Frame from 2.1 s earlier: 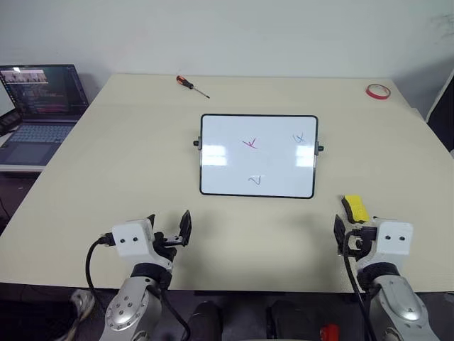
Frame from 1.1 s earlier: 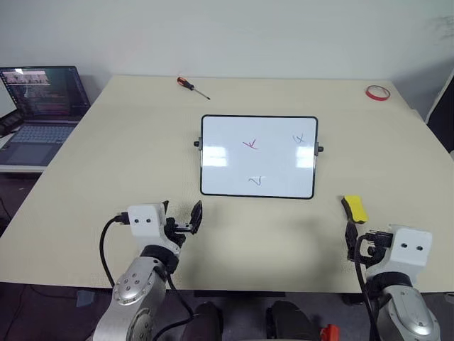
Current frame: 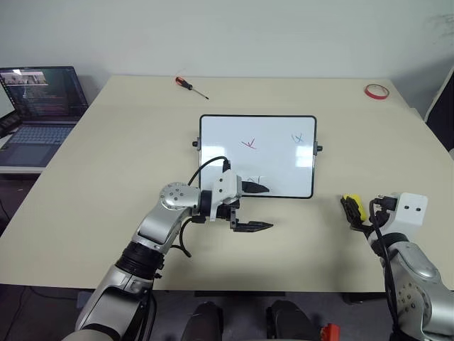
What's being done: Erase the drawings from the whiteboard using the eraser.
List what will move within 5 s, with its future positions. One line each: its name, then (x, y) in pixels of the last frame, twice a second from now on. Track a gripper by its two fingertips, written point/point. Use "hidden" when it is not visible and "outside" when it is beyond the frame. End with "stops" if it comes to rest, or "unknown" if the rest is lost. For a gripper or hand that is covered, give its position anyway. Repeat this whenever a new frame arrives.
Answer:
yellow and black eraser: (353, 209) (353, 209) (353, 209) (353, 209) (353, 208) (354, 204) (356, 183) (342, 147) (323, 142) (304, 136) (298, 142)
left gripper: (270, 190)/(273, 225) (268, 191)/(271, 226) (267, 191)/(271, 227) (267, 190)/(270, 226) (266, 189)/(269, 225) (266, 184)/(269, 220) (262, 165)/(270, 198) (248, 152)/(266, 178) (246, 149)/(264, 174) (244, 146)/(262, 170) (237, 147)/(257, 170)
right gripper: (343, 198)/(378, 197) (338, 202)/(369, 199) (336, 204)/(367, 200) (335, 205)/(365, 200) (336, 201)/(363, 197) (343, 196)/(360, 195) (345, 175)/(364, 176) (333, 139)/(352, 142) (314, 137)/(332, 138) (296, 136)/(313, 133) (289, 142)/(306, 139)

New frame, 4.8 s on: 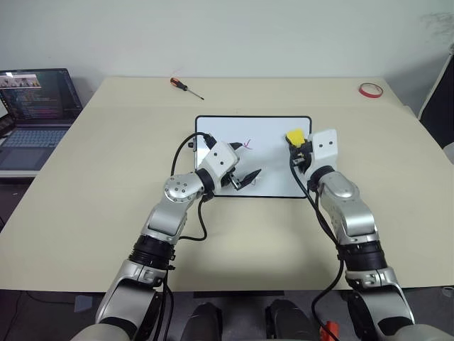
yellow and black eraser: (297, 141) (298, 143) (299, 145) (299, 145) (274, 127) (260, 135) (246, 143) (247, 145) (255, 145) (271, 136) (277, 143)
left gripper: (243, 144)/(262, 169) (229, 151)/(250, 173) (215, 157)/(239, 176) (201, 170)/(227, 187) (201, 169)/(228, 185) (199, 170)/(226, 186) (196, 170)/(224, 187) (199, 168)/(227, 184) (202, 166)/(229, 183) (203, 164)/(230, 181) (205, 165)/(232, 182)
right gripper: (289, 141)/(306, 139) (289, 143)/(306, 140) (289, 144)/(307, 141) (287, 143)/(307, 139) (264, 128)/(280, 120) (252, 137)/(266, 128) (240, 146)/(253, 136) (241, 149)/(254, 139) (248, 148)/(261, 138) (265, 139)/(278, 130) (269, 145)/(283, 137)

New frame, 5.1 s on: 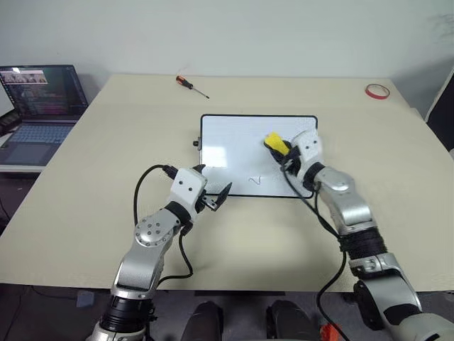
yellow and black eraser: (277, 146) (299, 172) (312, 181) (271, 161) (262, 194) (267, 158) (293, 175) (329, 187) (365, 198) (358, 201) (353, 205)
left gripper: (206, 165)/(232, 182) (204, 178)/(230, 196) (204, 187)/(229, 206) (201, 189)/(228, 207) (199, 184)/(227, 201) (202, 181)/(231, 198) (226, 182)/(248, 204) (257, 182)/(270, 211) (287, 183)/(292, 219) (287, 195)/(291, 230) (287, 193)/(291, 228)
right gripper: (269, 148)/(284, 140) (289, 175)/(304, 166) (299, 183)/(316, 173) (262, 163)/(275, 153) (255, 199)/(261, 186) (259, 162)/(270, 151) (285, 178)/(297, 167) (320, 186)/(334, 179) (354, 195)/(372, 190) (346, 196)/(364, 192) (342, 200)/(359, 196)

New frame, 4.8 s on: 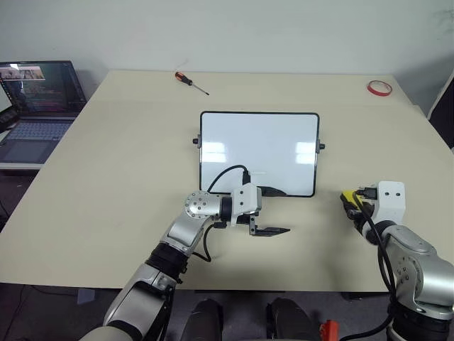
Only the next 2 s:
left gripper: (287, 195)/(290, 229) (289, 190)/(292, 226) (285, 187)/(288, 223) (219, 150)/(242, 171) (172, 188)/(204, 196)
right gripper: (342, 199)/(359, 195) (341, 201)/(359, 197) (340, 198)/(370, 187) (351, 179)/(388, 178) (362, 198)/(404, 198)

